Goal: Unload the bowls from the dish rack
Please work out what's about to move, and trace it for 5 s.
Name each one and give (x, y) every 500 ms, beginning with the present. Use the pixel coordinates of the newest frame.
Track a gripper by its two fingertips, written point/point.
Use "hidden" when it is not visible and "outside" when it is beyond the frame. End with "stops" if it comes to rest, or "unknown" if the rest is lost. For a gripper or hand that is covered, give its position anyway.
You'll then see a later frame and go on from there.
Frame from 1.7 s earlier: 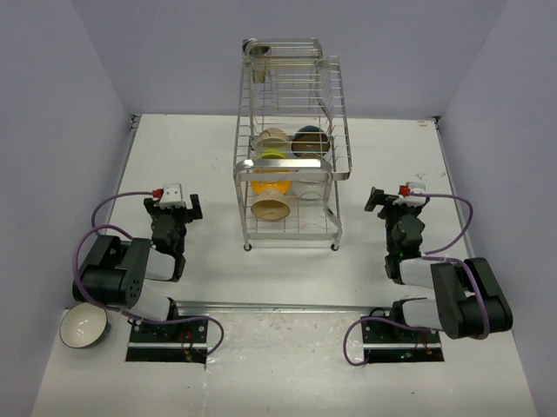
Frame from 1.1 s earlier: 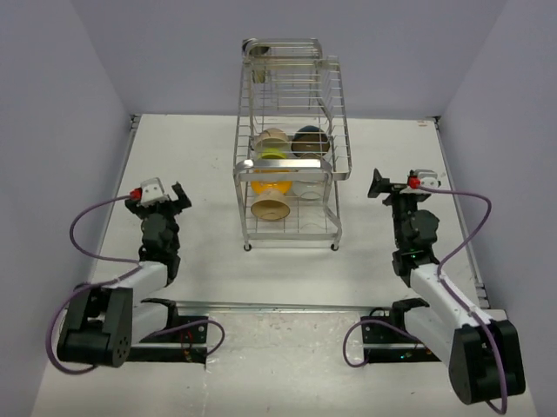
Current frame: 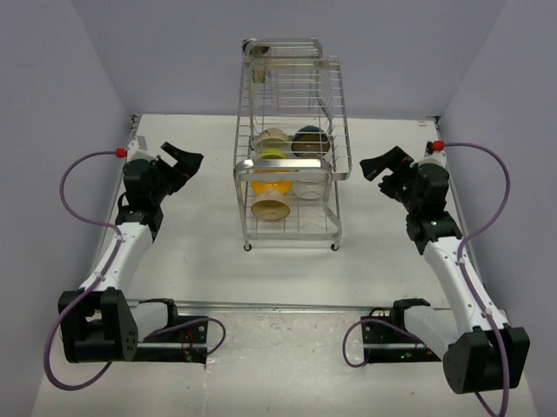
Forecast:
robot's left gripper: (183, 172)/(200, 155) (187, 154)/(201, 139) (190, 165)/(201, 144) (190, 164)/(202, 143) (195, 164)/(206, 143) (204, 165)/(216, 146) (206, 164)/(218, 145) (210, 163)/(222, 144) (211, 163)/(223, 144) (212, 169)/(224, 151) (213, 170)/(224, 153)
robot's right gripper: (363, 161)/(383, 175) (348, 157)/(352, 175) (333, 148)/(332, 168) (319, 168)/(317, 188) (318, 166)/(315, 183) (312, 156)/(308, 171) (311, 158)/(307, 171) (316, 167)/(314, 174) (309, 166)/(309, 167) stops

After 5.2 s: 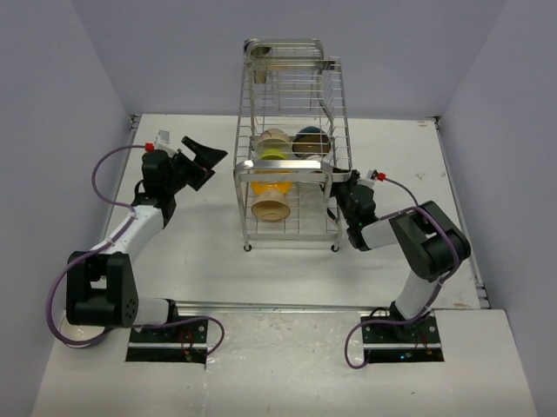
white bowl: (319, 172) (341, 151) (376, 159) (418, 182) (422, 182) (428, 192) stops
robot's left gripper: (213, 170)/(225, 153) (219, 175)/(228, 159) (231, 160)/(239, 143) (247, 165)/(254, 140) (249, 163)/(256, 138) (252, 162)/(257, 138) (264, 162)/(268, 140) (259, 170)/(262, 149) (265, 169)/(266, 153) (267, 173)/(268, 157) (249, 182)/(249, 165)
robot's right gripper: (315, 162)/(315, 162) (327, 143)/(326, 143) (398, 141)/(399, 141) (410, 164)/(410, 164) (408, 169)/(408, 170) (415, 183)/(415, 184) (415, 186)/(417, 188) (412, 172)/(426, 182) (408, 156)/(422, 167) (400, 148)/(415, 159) (378, 155)/(391, 166)

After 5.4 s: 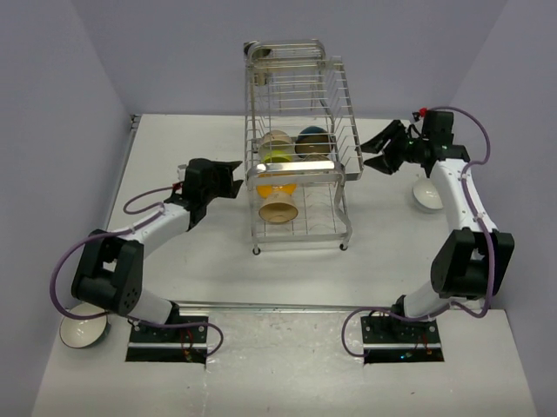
flower-patterned bowl: (317, 165) (317, 165) (317, 165) (317, 165) (317, 165) (318, 165) (322, 163) (363, 172) (405, 181) (443, 191) (442, 216)
robot's left gripper: (241, 179)/(239, 162) (233, 165)/(232, 149) (217, 157)/(216, 139) (211, 156)/(210, 135) (205, 155)/(203, 135) (205, 155)/(203, 134) (207, 155)/(205, 135) (213, 157)/(212, 138) (215, 147)/(216, 129) (214, 150)/(217, 133) (218, 153)/(222, 135)
robot's right gripper: (357, 149)/(364, 161) (316, 154)/(317, 169) (315, 147)/(314, 160) (319, 152)/(318, 164) (317, 151)/(317, 160) (313, 154)/(313, 155) (319, 153)/(319, 154) (326, 137)/(326, 138) (404, 134)/(404, 135) (431, 179)/(431, 180) (429, 210)/(429, 210)

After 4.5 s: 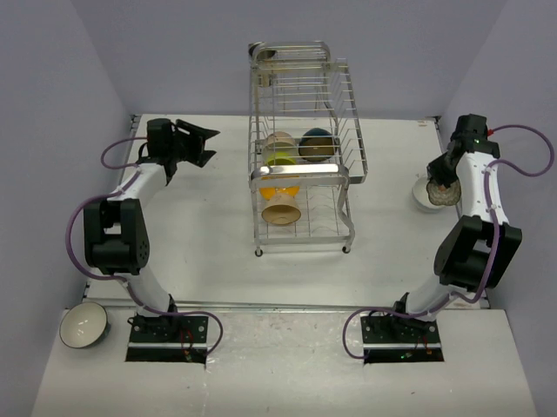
flower-patterned bowl: (444, 191) (442, 218) (439, 233) (439, 235) (440, 235) (440, 235) hidden hidden hidden hidden (440, 235)
robot's left gripper: (215, 151)/(218, 133) (218, 153)/(222, 136) (219, 154)/(223, 136) (219, 154)/(223, 136) (219, 158)/(223, 140) (212, 164)/(221, 148) (221, 178)/(232, 168) (227, 208)/(231, 191) (243, 211)/(246, 192) (239, 207)/(245, 189) (232, 204)/(240, 188)
robot's right gripper: (432, 180)/(432, 181) (429, 211)/(429, 212) (426, 226)/(426, 227) (423, 231)/(424, 232) (422, 227)/(428, 232) (400, 183)/(409, 188) (380, 219)/(392, 224) (380, 217)/(393, 222) (379, 215)/(392, 219) (376, 220)/(388, 220) (344, 248)/(350, 240)

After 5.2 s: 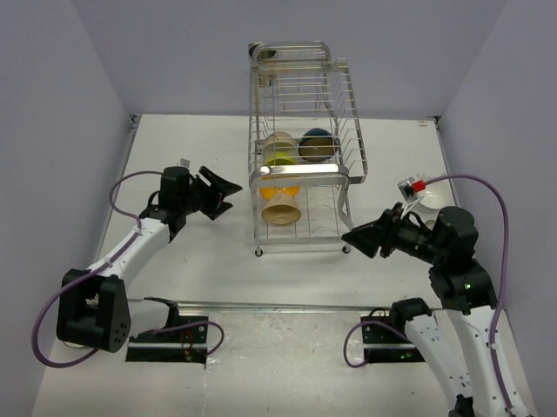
robot's left gripper: (231, 203)/(240, 187) (232, 189)/(239, 173) (244, 154)/(243, 136) (243, 115)/(238, 96) (246, 123)/(241, 103) (247, 131)/(243, 112) (239, 132)/(235, 113) (232, 131)/(227, 112) (231, 131)/(226, 112) (230, 135)/(226, 116) (231, 145)/(227, 127)
robot's right gripper: (344, 234)/(352, 229) (372, 193)/(385, 202) (361, 138)/(369, 150) (340, 117)/(340, 132) (325, 128)/(324, 142) (328, 132)/(327, 145) (322, 126)/(321, 139) (313, 126)/(312, 137) (316, 126)/(315, 135) stops

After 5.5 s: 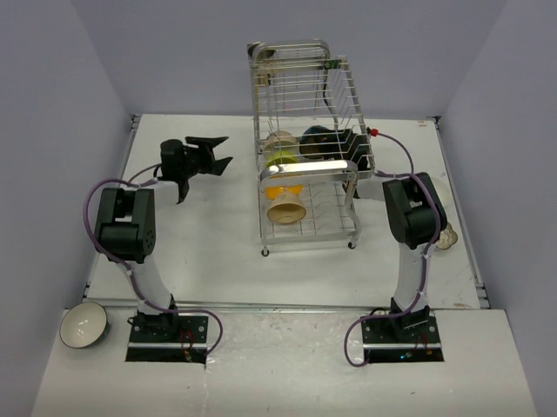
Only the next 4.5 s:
dark blue bowl: (319, 142) (313, 139) (312, 138) (311, 124) (346, 128) (399, 116) (426, 124) (432, 149) (429, 154) (428, 157)
robot's left gripper: (231, 156)/(227, 138) (233, 155)/(228, 137) (235, 165)/(231, 148) (240, 158)/(236, 141) (245, 138)/(240, 121) (247, 141)/(242, 123) (248, 141)/(244, 123) (251, 143)/(246, 125) (252, 147)/(248, 129) (254, 148)/(250, 130)
robot's right gripper: (312, 129)/(312, 130) (307, 129)/(307, 130) (307, 129)/(307, 130) (306, 116)/(306, 117) (345, 117)/(345, 117) (383, 108)/(383, 109) (421, 116)/(422, 117) (420, 137)/(421, 138) (417, 141)/(418, 142) (415, 146)/(416, 147)

